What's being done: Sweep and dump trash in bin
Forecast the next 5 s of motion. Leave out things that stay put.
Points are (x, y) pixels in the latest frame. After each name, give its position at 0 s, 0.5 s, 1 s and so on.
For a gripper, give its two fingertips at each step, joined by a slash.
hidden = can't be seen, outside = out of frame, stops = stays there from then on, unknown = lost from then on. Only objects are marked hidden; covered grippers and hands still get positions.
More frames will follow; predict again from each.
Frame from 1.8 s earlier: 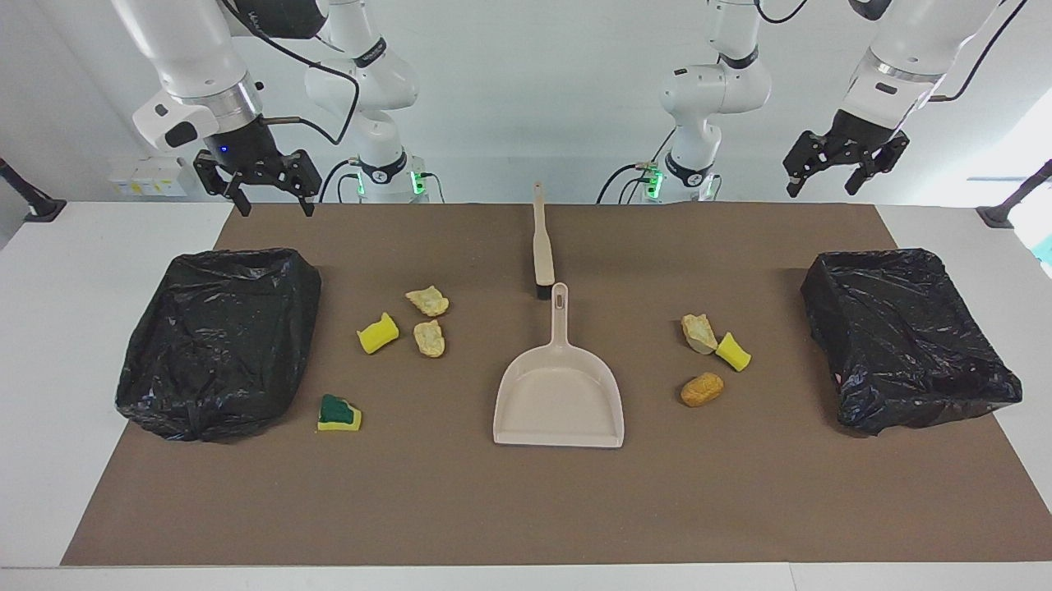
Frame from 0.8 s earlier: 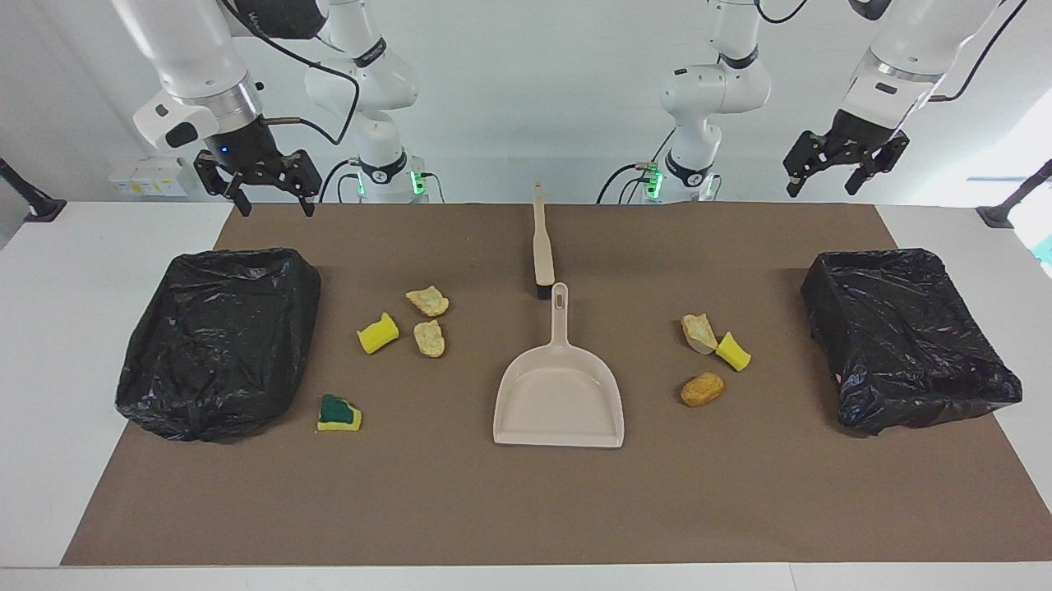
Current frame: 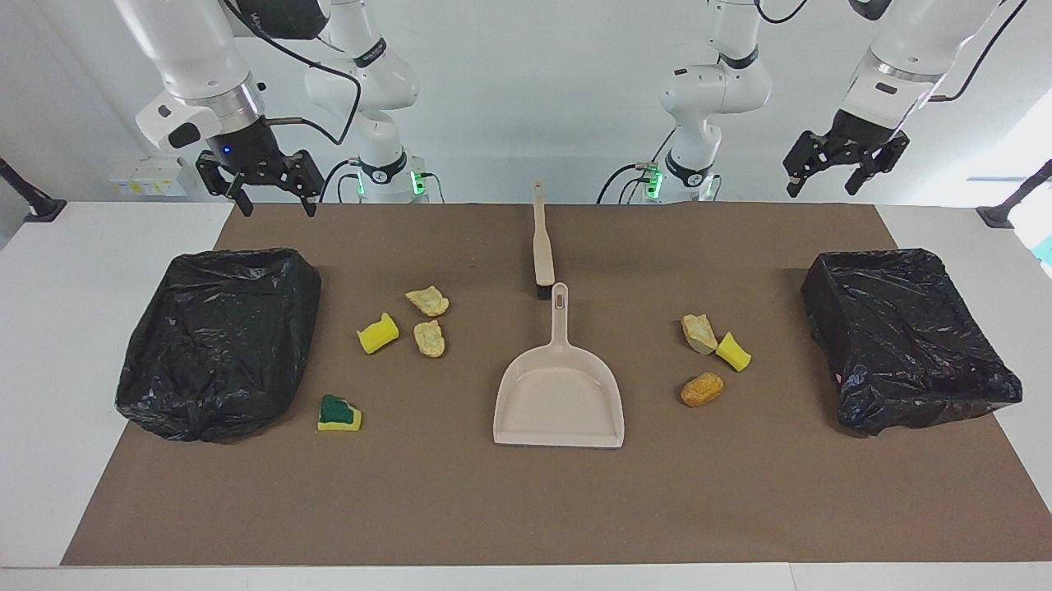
beige dustpan: (559, 389) (559, 389) (559, 389) (559, 389) (559, 389) (559, 389) (559, 389) (559, 389) (560, 389) (556, 388) (520, 381)
robot's left gripper: (797, 192)/(851, 190) (797, 192)/(851, 190) (797, 192)/(851, 190) (797, 192)/(851, 190) (780, 191)/(835, 190) (703, 195)/(755, 197) (689, 196)/(739, 199) (690, 197)/(740, 200) (690, 198)/(739, 201) (670, 195)/(719, 201) (636, 198)/(684, 205)
robot's right gripper: (257, 212)/(315, 212) (261, 213)/(320, 212) (294, 222)/(352, 218) (351, 263)/(406, 260) (442, 294)/(494, 293) (503, 307)/(552, 306) (535, 320)/(581, 318) (534, 323)/(563, 322) (538, 322)/(559, 321) (538, 320)/(554, 319) (473, 309)/(490, 305)

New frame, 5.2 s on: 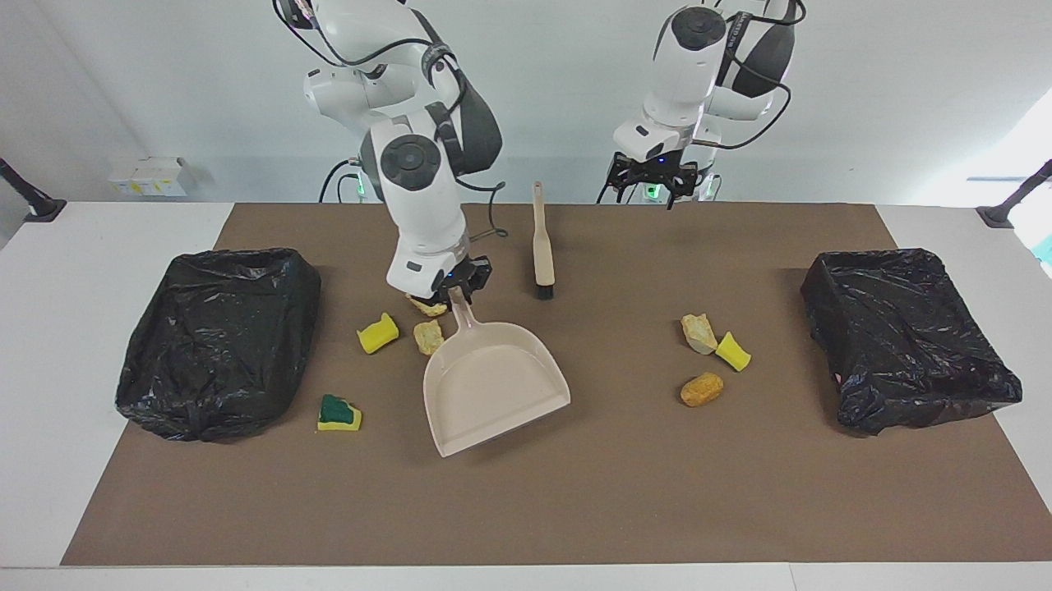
beige dustpan: (490, 376) (444, 356) (397, 317) (409, 301) (415, 306) (419, 310) (466, 317) (499, 324) (518, 325) stops
beige hand brush: (542, 246) (542, 246) (542, 246) (542, 246) (542, 246) (552, 253) (694, 287) (809, 336) (784, 349) (735, 326) (664, 306)
croissant piece: (699, 333) (699, 333) (699, 333) (699, 333) (699, 333) (699, 333) (699, 333) (699, 333) (698, 333) (684, 331) (629, 315)
yellow sponge wedge: (733, 351) (733, 351) (733, 351) (733, 351) (733, 351) (733, 351) (733, 351) (733, 351) (732, 351) (711, 347) (644, 321)
robot's left gripper: (603, 201)/(648, 206) (537, 216)/(578, 217) (522, 219)/(560, 220) (523, 216)/(555, 217) (535, 221)/(546, 221) (568, 225)/(579, 225) (683, 245)/(695, 244) (805, 296)/(818, 294) (768, 313)/(780, 312) (716, 288)/(728, 287) (645, 272)/(656, 271)
robot's right gripper: (428, 306)/(444, 299) (351, 301)/(363, 287) (314, 302)/(319, 286) (333, 304)/(334, 287) (342, 314)/(343, 298) (349, 314)/(349, 298) (392, 319)/(392, 304) (430, 321)/(431, 307) (450, 321)/(451, 308) stops

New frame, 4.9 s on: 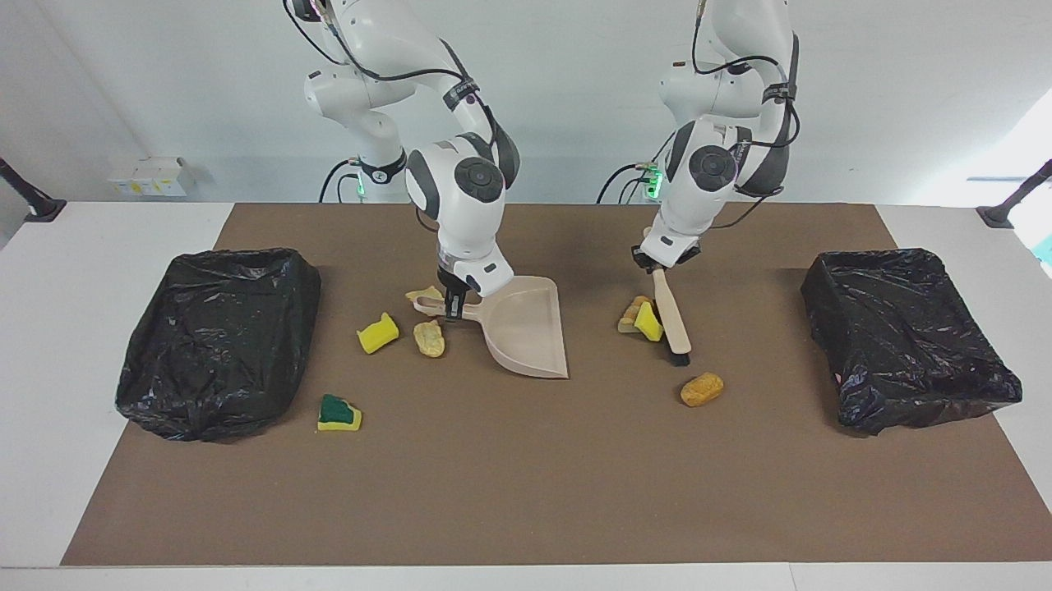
beige hand brush: (669, 307) (618, 296) (601, 300) (623, 321) (670, 351) (743, 381) (716, 366) (651, 339) (586, 307) (579, 294) (595, 273)
orange-brown bread roll: (702, 389) (702, 389) (702, 389) (702, 389) (702, 389) (701, 389) (687, 387) (627, 367) (554, 336) (526, 335) (503, 334)
croissant piece: (634, 315) (585, 312) (569, 310) (550, 311) (536, 312) (536, 312) (536, 312) (538, 310) (541, 307) (533, 305) (519, 301)
yellow sponge wedge: (649, 322) (598, 315) (581, 314) (560, 319) (544, 322) (544, 322) (544, 322) (545, 320) (534, 321) (513, 310) (492, 303)
robot's left gripper: (651, 273)/(662, 272) (602, 264)/(613, 263) (558, 265)/(569, 265) (579, 270)/(590, 270) (655, 315)/(668, 313) (732, 336)/(745, 335) (707, 328)/(719, 328) (628, 297)/(639, 299) (572, 263)/(583, 266) (568, 255)/(578, 257) (599, 233)/(610, 234)

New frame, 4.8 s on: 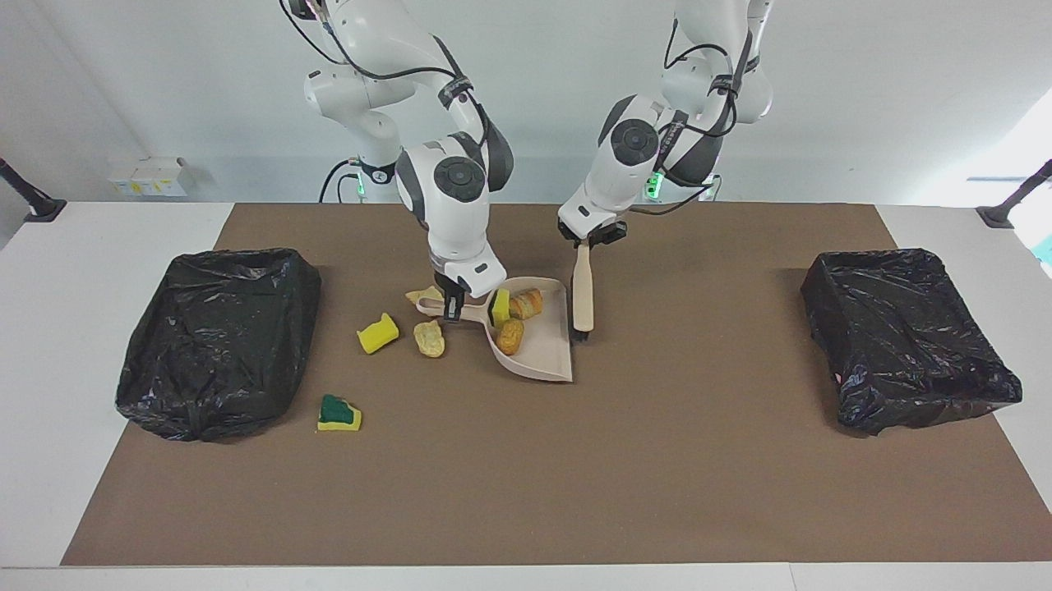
beige dustpan: (524, 327) (506, 321) (458, 315) (376, 303) (260, 291) (175, 285) (160, 282) (161, 279) (167, 279) (193, 278) (228, 289)
beige hand brush: (582, 284) (615, 255) (584, 243) (565, 252) (559, 258) stops
orange-brown bread roll: (510, 337) (492, 331) (443, 329) (362, 318) (238, 302) (156, 294) (196, 307) (260, 323) (259, 323) (260, 323) hidden
croissant piece: (526, 304) (509, 297) (461, 291) (387, 279) (277, 268) (203, 265) (213, 277) (238, 293) (238, 293) hidden hidden
yellow sponge wedge: (500, 305) (481, 300) (432, 295) (352, 282) (238, 264) (165, 256) (178, 265) (209, 278) (243, 288) (264, 291) hidden
robot's left gripper: (578, 246)/(589, 247) (597, 203)/(609, 203) (555, 210)/(565, 210) (549, 226)/(559, 226) (546, 232)/(557, 232) (543, 239)/(581, 237) (587, 258)/(629, 254) (672, 259)/(717, 257) (749, 246)/(797, 247) (777, 205)/(832, 206) (786, 192)/(842, 193)
robot's right gripper: (453, 322)/(455, 308) (417, 316)/(419, 302) (340, 315)/(343, 299) (263, 299)/(267, 283) (148, 274)/(157, 259) (60, 251)/(72, 236) (54, 249)/(65, 233) (64, 245)/(73, 229) (73, 243)/(79, 226) (92, 247)/(95, 231) (134, 254)/(145, 241)

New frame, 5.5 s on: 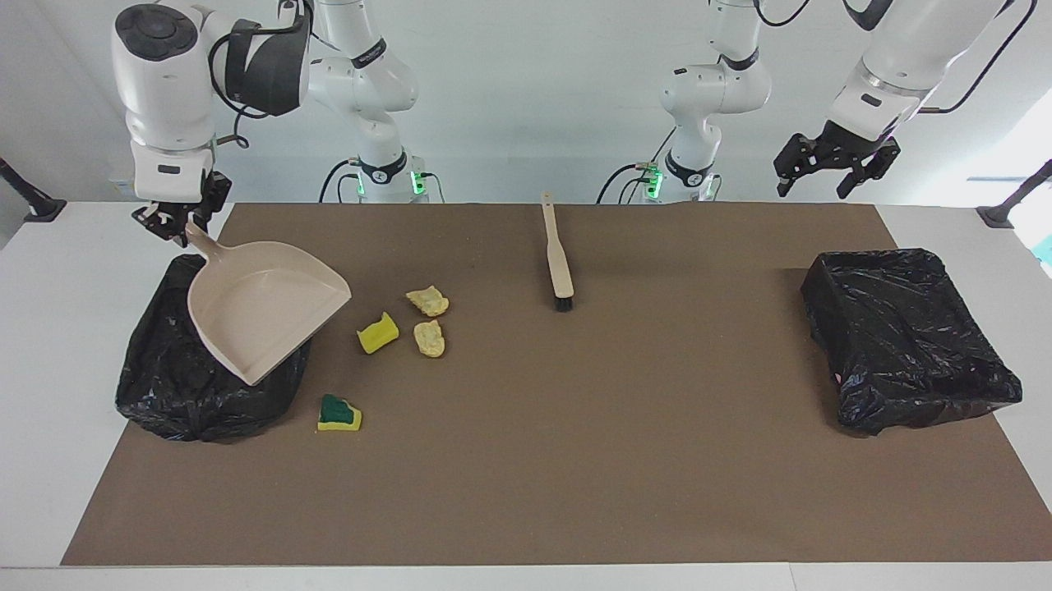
beige dustpan: (260, 304) (317, 316) (393, 330) (457, 344) (517, 359) (549, 371) (557, 382) stops
robot's right gripper: (207, 239)/(226, 230) (290, 240)/(310, 235) (389, 257)/(407, 254) (466, 272)/(483, 270) (508, 285)/(525, 283) (542, 304)/(558, 302) (543, 314)/(559, 313) (533, 314)/(563, 312) (515, 298)/(562, 295) (507, 273)/(557, 269) (521, 233)/(566, 229)

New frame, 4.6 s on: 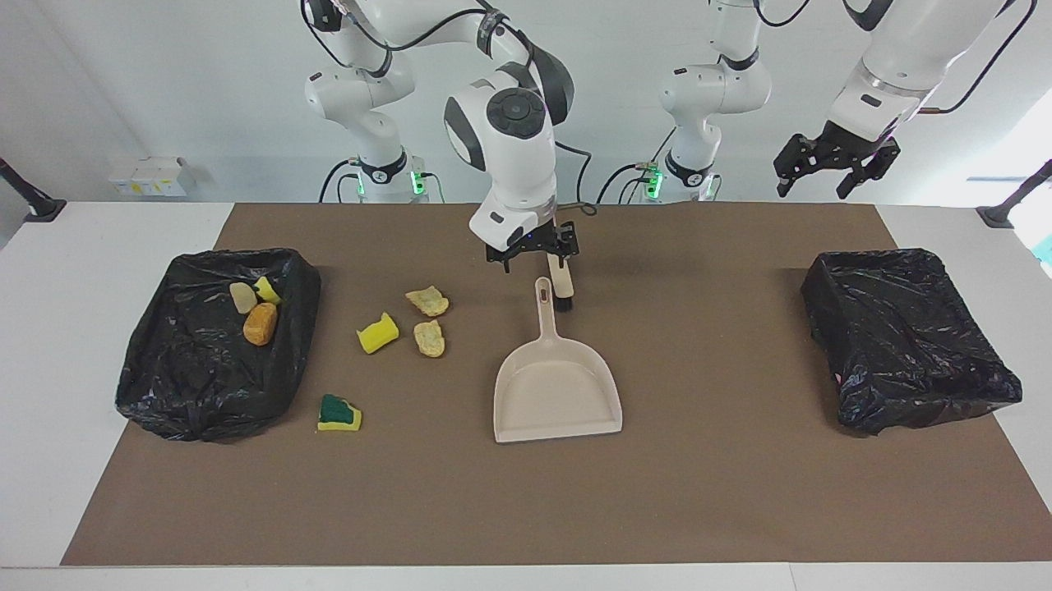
beige hand brush: (557, 258) (557, 258) (557, 258) (557, 258) (554, 256) (511, 248) (468, 248) (387, 286) (362, 301) (360, 310) (409, 303)
yellow sponge piece: (378, 333) (378, 333) (378, 333) (378, 333) (378, 333) (378, 333) (378, 333) (377, 333) (372, 331) (382, 327) (428, 316)
robot's left gripper: (786, 193)/(842, 193) (786, 193)/(842, 193) (786, 193)/(842, 193) (786, 193)/(842, 193) (792, 202)/(849, 203) (753, 244)/(811, 248) (618, 268)/(671, 277) (540, 303)/(587, 311) (522, 311)/(566, 313) (530, 313)/(563, 314) (547, 314)/(562, 315)
robot's right gripper: (512, 265)/(560, 261) (519, 227)/(562, 222) (528, 216)/(567, 211) (536, 221)/(561, 217) (539, 219)/(550, 218) (498, 199)/(510, 200) (440, 216)/(451, 219) (377, 252)/(389, 255) (342, 265)/(354, 265) (371, 264)/(383, 264) (408, 259)/(419, 258)

